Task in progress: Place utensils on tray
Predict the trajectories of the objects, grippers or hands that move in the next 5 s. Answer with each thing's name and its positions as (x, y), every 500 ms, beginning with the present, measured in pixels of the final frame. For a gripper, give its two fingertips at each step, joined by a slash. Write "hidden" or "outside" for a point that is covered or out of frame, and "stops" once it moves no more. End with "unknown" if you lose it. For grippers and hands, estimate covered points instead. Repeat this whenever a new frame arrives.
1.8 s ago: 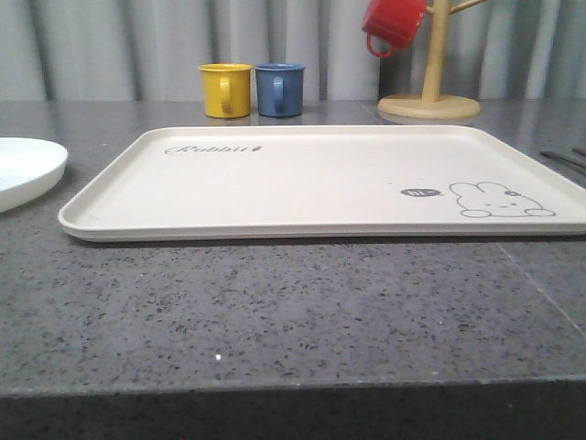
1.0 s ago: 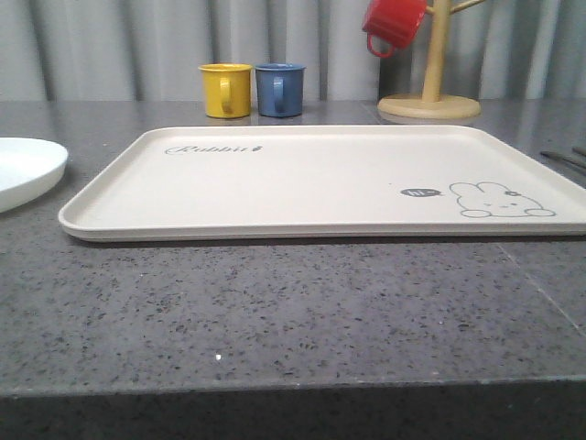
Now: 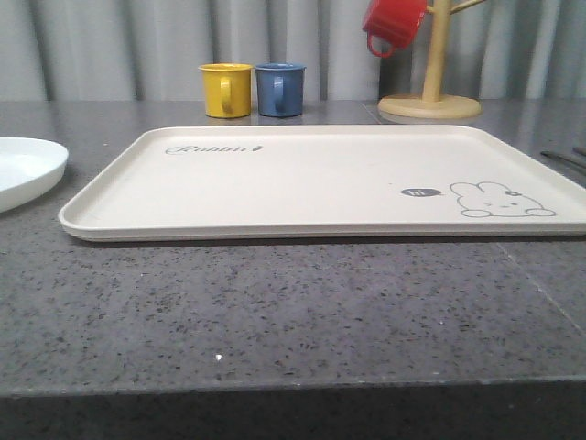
white plate: (27, 171) (27, 171) (27, 171) (27, 171) (27, 171) (27, 171) (30, 159) (103, 155) (202, 160) (235, 169) (225, 176)
left gripper: outside outside outside outside outside outside outside outside (173, 138)/(162, 142) (171, 139)/(149, 145) (168, 139)/(134, 148)

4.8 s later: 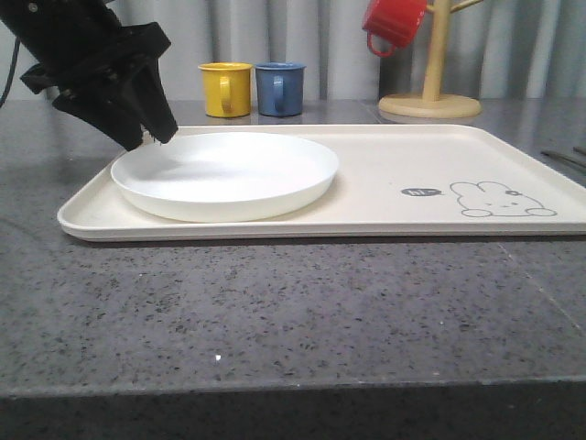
metal fork: (565, 160) (565, 160) (565, 160) (565, 160) (565, 160) (565, 160) (565, 158) (546, 116) (468, 120) (406, 161) (394, 171)
right gripper: outside outside outside outside outside outside (584, 171)/(584, 173) (552, 127)/(558, 129) (454, 124)/(466, 125) (391, 161)/(403, 161) (370, 169)/(397, 169)

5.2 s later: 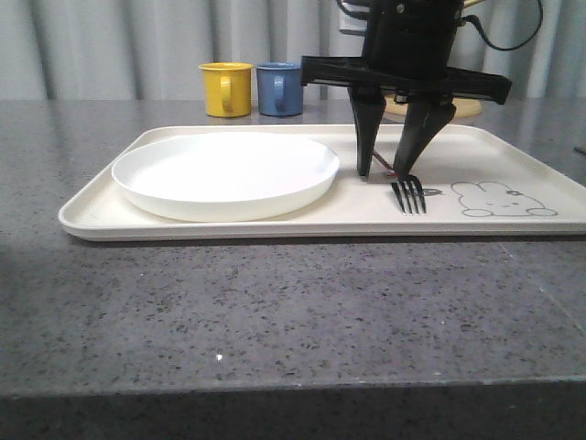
metal chopsticks: (580, 151) (580, 151) (580, 151) (580, 151) (582, 150) (560, 136) (481, 148) (445, 173) (441, 177) stops
right gripper: (363, 175)/(401, 175) (475, 60)/(513, 56) outside outside outside (577, 147)/(584, 150) (494, 161)/(509, 165) (447, 176)/(472, 183) outside outside outside

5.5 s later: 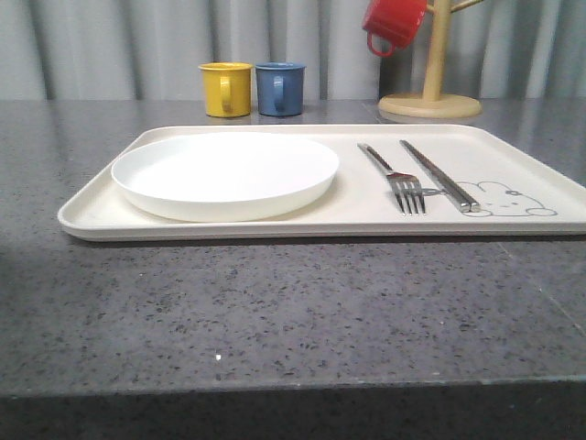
metal spoon: hidden (558, 97) (515, 159) (504, 176) stops
right gripper: outside (584, 116)/(584, 119) (506, 159)/(516, 161) (490, 120)/(516, 124) outside outside outside outside outside outside outside

